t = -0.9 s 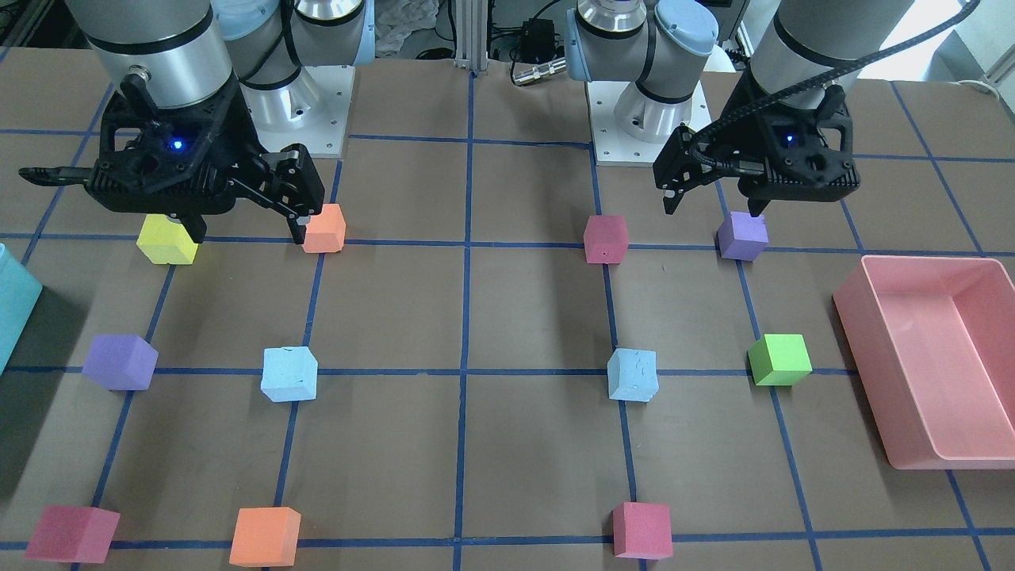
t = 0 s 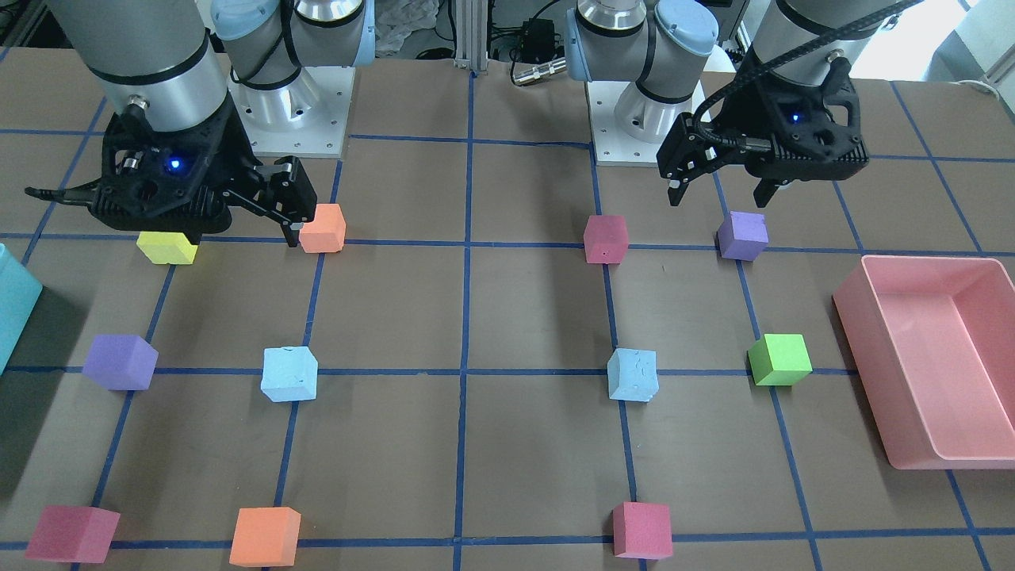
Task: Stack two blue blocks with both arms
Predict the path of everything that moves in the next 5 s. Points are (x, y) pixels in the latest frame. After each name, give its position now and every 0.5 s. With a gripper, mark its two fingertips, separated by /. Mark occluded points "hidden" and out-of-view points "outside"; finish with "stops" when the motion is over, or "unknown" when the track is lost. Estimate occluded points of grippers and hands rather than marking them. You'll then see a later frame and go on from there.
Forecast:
light blue block: (289, 374) (289, 374) (289, 374) (317, 382) (390, 403) (459, 422) (461, 431) (464, 440) (465, 443) (465, 443) hidden
light blue block: (633, 374) (633, 374) (633, 374) (633, 374) (633, 374) (633, 374) (634, 376) (636, 377) (595, 382) (548, 390) (517, 405)
robot's left gripper: (752, 204)/(674, 203) (741, 222)/(667, 221) (704, 309)/(638, 307) (682, 347)/(621, 345) (671, 374)/(614, 368) (664, 377)/(608, 372) (657, 374)/(606, 370) (649, 379)/(618, 376) (630, 396)/(595, 393) (548, 388)/(513, 386) (504, 404)/(470, 403)
robot's right gripper: (292, 242)/(203, 239) (288, 312)/(215, 317) (315, 361)/(256, 368) (316, 372)/(278, 376) (396, 392)/(360, 394) (476, 411)/(441, 410) (486, 433)/(448, 433) (488, 438)/(424, 438) (428, 352)/(350, 350) (294, 219)/(208, 220) (277, 200)/(191, 199)

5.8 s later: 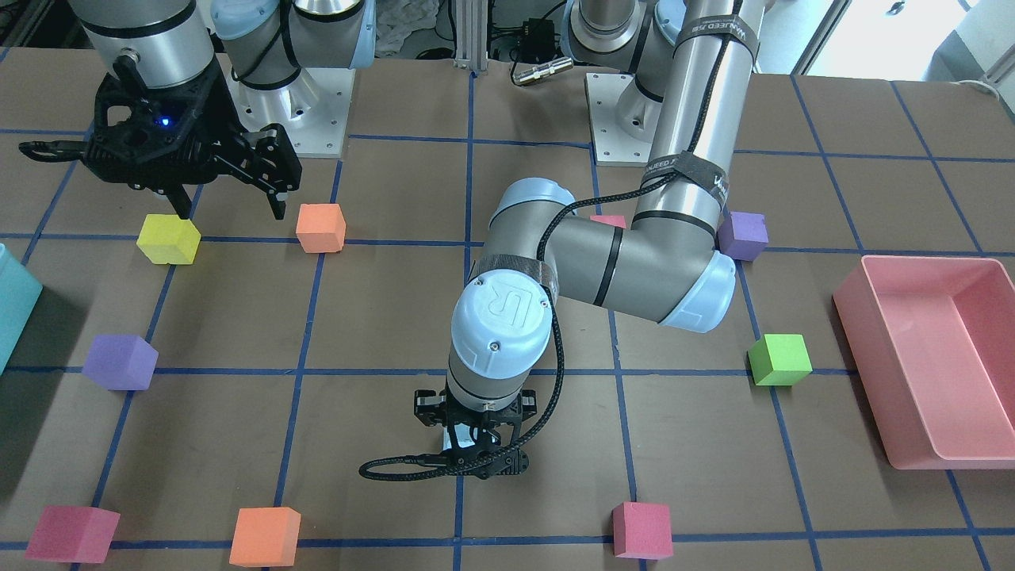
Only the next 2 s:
robot's left gripper: (487, 425)/(453, 425) (487, 429)/(437, 433) (500, 425)/(431, 428) (598, 385)/(523, 378) (713, 264)/(633, 256)

